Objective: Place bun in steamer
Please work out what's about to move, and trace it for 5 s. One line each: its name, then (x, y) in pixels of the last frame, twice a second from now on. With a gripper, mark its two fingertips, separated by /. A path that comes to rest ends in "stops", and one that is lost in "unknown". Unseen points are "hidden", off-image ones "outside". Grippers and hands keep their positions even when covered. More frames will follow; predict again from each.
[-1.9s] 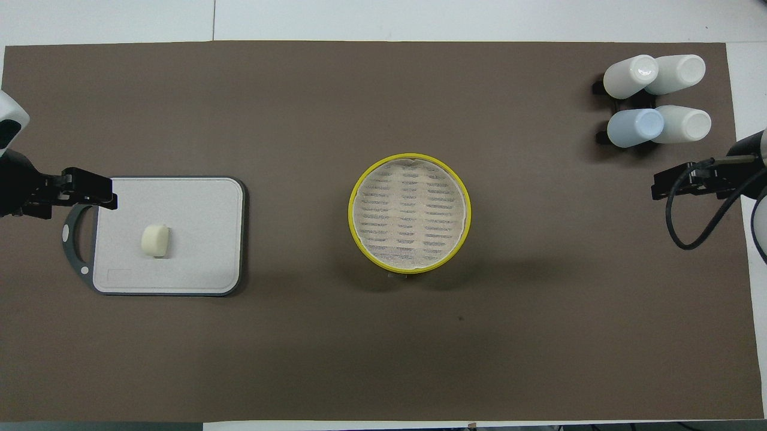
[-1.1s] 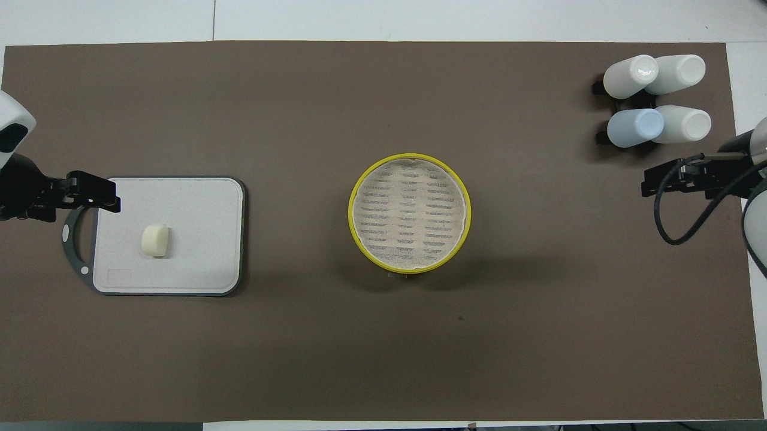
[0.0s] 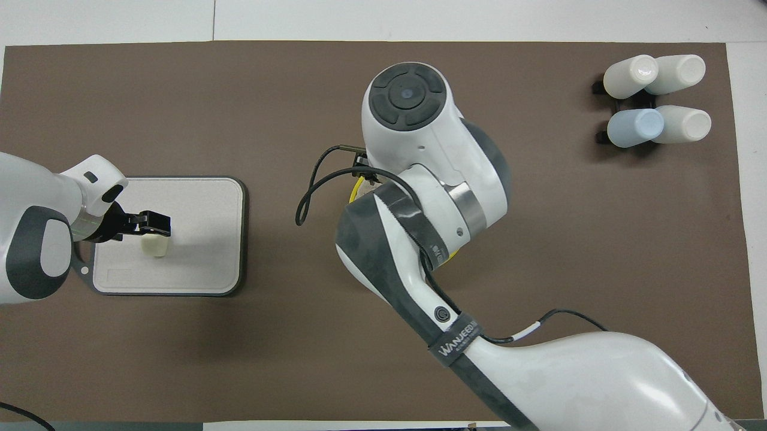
small white bun: (155, 241) (155, 241) (155, 241) (155, 241) (156, 240) (173, 224) (256, 215) (336, 221) hidden hidden hidden
yellow-rimmed steamer lid: (410, 213) (410, 213) (410, 213) (410, 213) (413, 210) (451, 181) (597, 119) (627, 118) (623, 122) stops
robot's left gripper: (165, 229)/(120, 234) (173, 237)/(130, 242) (173, 240)/(132, 245) (170, 240)/(141, 243) (163, 240)/(150, 242) (179, 221)/(164, 224) (260, 209)/(244, 215) (346, 213)/(330, 220) (411, 217)/(397, 224) (419, 217)/(404, 224) (425, 213)/(388, 231)
robot's right gripper: (425, 191)/(376, 180) (384, 191)/(337, 182) (383, 194)/(338, 185) (366, 202)/(344, 199) (354, 206)/(350, 206) (380, 175)/(375, 174) (518, 112)/(514, 111) (568, 107)/(563, 107) (567, 112)/(562, 112) stops

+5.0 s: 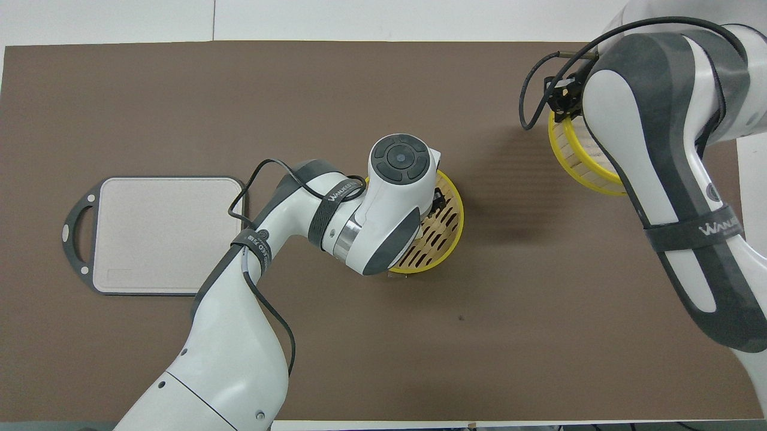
yellow-rimmed steamer lid: (620, 127) (616, 130) (609, 133) (557, 151) (472, 192) (436, 208) (425, 213) (420, 212) (414, 211) stops
robot's left gripper: (425, 212)/(386, 231) (353, 168)/(312, 193) (199, 164)/(147, 187) (134, 184)/(77, 204) (129, 212)/(67, 229) (111, 216)/(49, 230) (122, 207)/(59, 217) stops
robot's right gripper: (563, 117)/(558, 117) (559, 122)/(554, 122) (553, 121)/(548, 121) (488, 143)/(483, 142) (402, 181)/(398, 180) (374, 193)/(370, 192) (368, 198)/(364, 197) (364, 195)/(361, 193) (358, 195)/(354, 194) stops

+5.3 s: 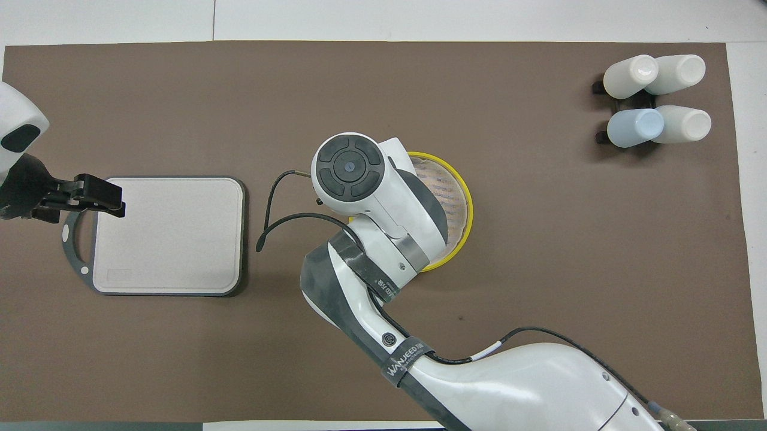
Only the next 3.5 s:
robot's right gripper: (356, 196)/(352, 195) (358, 199)/(351, 197) (377, 197)/(341, 187) (492, 135)/(439, 134) (617, 128)/(560, 130) (658, 154)/(601, 153) (695, 155)/(639, 157) (711, 180)/(653, 181)

